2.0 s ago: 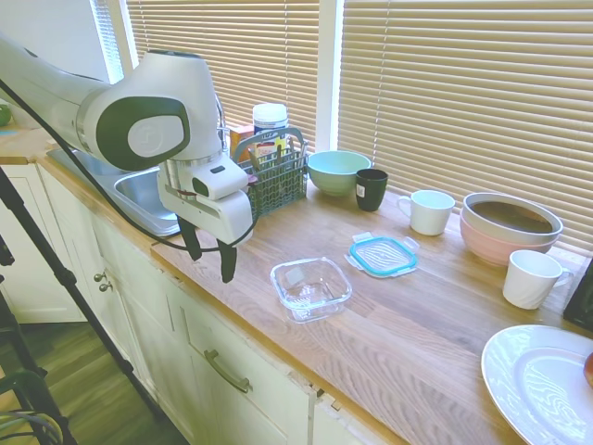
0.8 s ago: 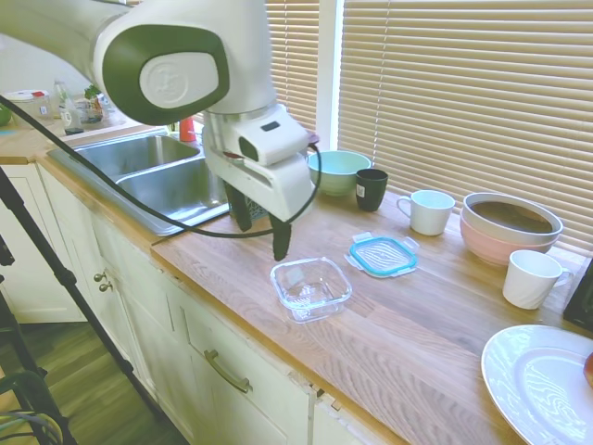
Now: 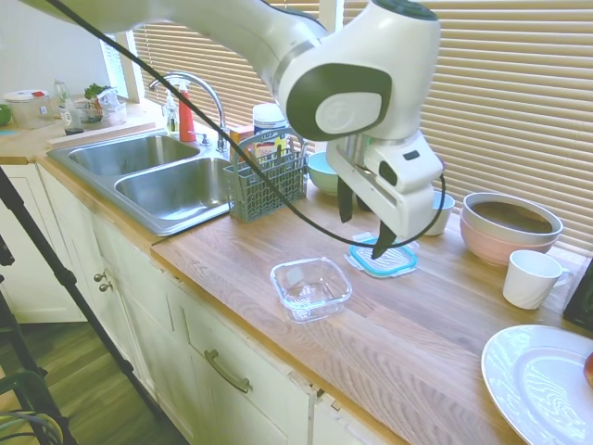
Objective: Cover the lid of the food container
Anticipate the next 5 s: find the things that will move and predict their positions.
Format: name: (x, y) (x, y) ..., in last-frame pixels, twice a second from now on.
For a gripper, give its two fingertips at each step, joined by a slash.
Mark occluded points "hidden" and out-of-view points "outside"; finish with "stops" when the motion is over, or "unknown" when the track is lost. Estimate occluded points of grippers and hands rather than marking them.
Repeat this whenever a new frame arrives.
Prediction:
gripper: (373, 248)/(346, 217) (398, 264)/(374, 232) (405, 268)/(384, 236) (409, 276)/(389, 244) (410, 269)/(391, 238) (407, 270)/(389, 239) (409, 271)/(392, 239) (409, 272)/(395, 246) (409, 272)/(403, 261) (407, 269)/(407, 269) (414, 267)/(414, 267)

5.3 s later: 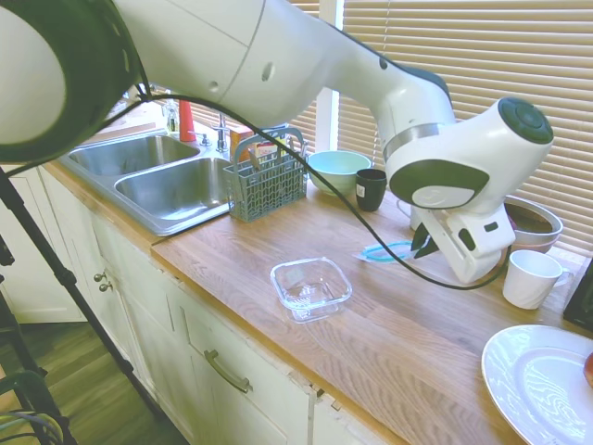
clear lid with blue rim: (389, 250) (407, 247) (389, 252) (361, 266) (346, 273) (337, 268) (325, 273) (319, 274) (315, 263) (320, 255) (316, 247)
clear glass food container: (311, 289) (311, 289) (311, 289) (311, 289) (311, 289) (311, 289) (311, 289) (311, 289) (309, 285) (308, 282) (304, 277)
gripper: (418, 253)/(418, 253) (424, 228)/(424, 228) (410, 217)/(410, 217) (367, 231)/(367, 231) (352, 244)/(352, 244) (338, 228)/(338, 228) (334, 228)/(334, 228) (320, 241)/(320, 241) (321, 219)/(321, 219) (327, 211)/(327, 211) (320, 201)/(320, 201)

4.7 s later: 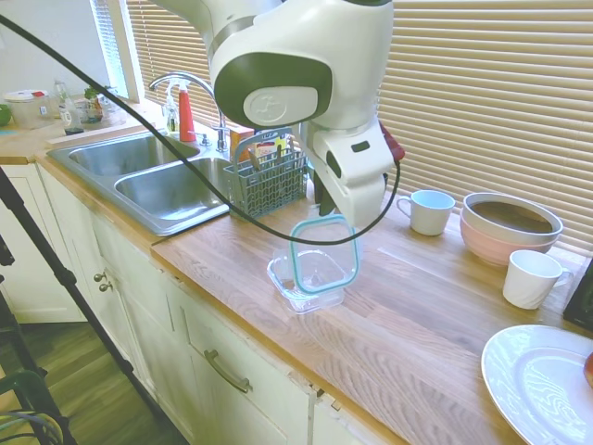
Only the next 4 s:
clear lid with blue rim: (323, 254) (313, 244) (306, 246) (304, 253) (302, 260) (305, 263) (311, 263) (316, 265) (320, 266)
clear glass food container: (308, 281) (302, 275) (298, 273) (298, 273) (300, 273) (303, 274) (309, 275) (314, 275) (318, 276)
gripper: (326, 209)/(326, 209) (312, 200)/(312, 200) (296, 206)/(296, 206) (290, 219)/(290, 219) (285, 230)/(285, 230) (288, 233)/(288, 233) (294, 235)/(294, 235) (298, 236)/(298, 236) (301, 239)/(297, 235)

